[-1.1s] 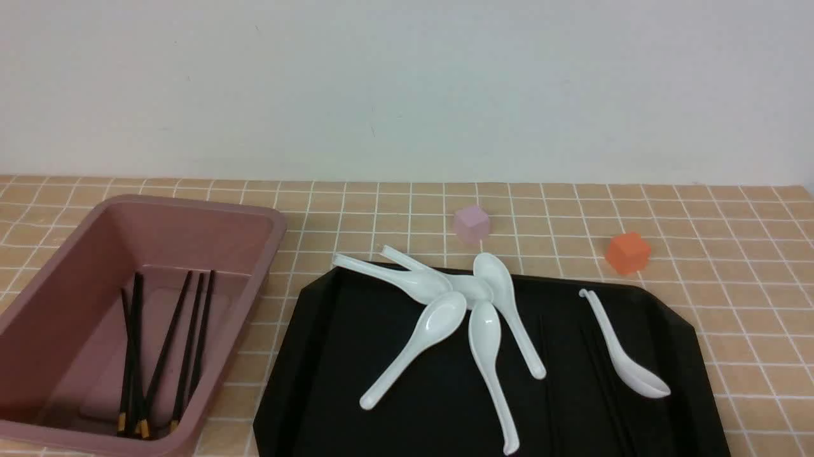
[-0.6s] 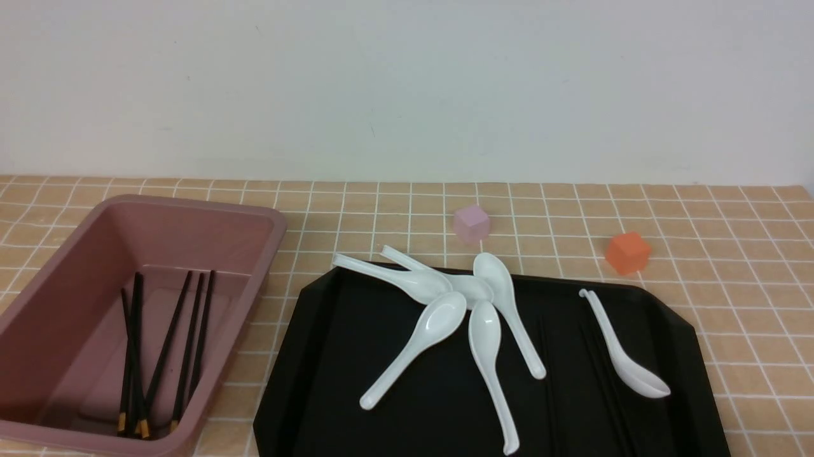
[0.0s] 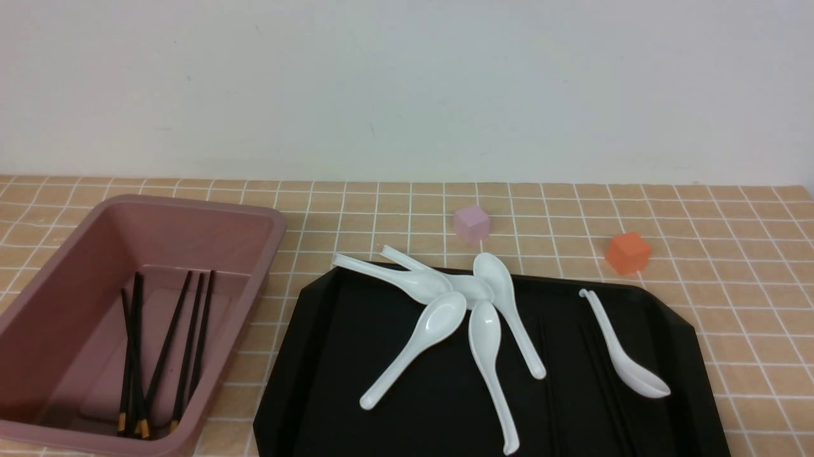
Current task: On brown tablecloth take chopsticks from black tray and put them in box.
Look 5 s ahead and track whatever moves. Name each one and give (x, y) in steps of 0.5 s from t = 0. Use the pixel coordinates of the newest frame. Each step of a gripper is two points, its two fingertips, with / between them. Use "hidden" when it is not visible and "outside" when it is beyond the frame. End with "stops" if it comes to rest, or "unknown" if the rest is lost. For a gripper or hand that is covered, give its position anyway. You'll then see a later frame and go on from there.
black chopstick with gold band: (548, 404) (548, 404) (548, 404) (548, 404) (548, 404) (548, 404) (503, 371) (367, 275) (232, 178) (177, 258) (162, 354)
robot's right gripper: outside outside outside outside outside (537, 451)/(569, 450) outside (577, 454)/(593, 452) (284, 229)/(300, 230) (131, 278)/(151, 275) (157, 295)/(168, 291)

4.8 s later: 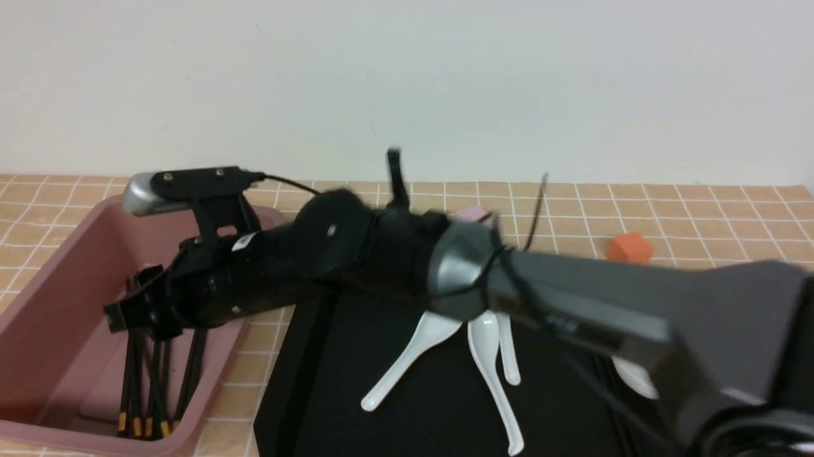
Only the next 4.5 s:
robot's right gripper: (123, 313)/(159, 303) (366, 225)/(367, 225) outside outside outside outside outside outside stops

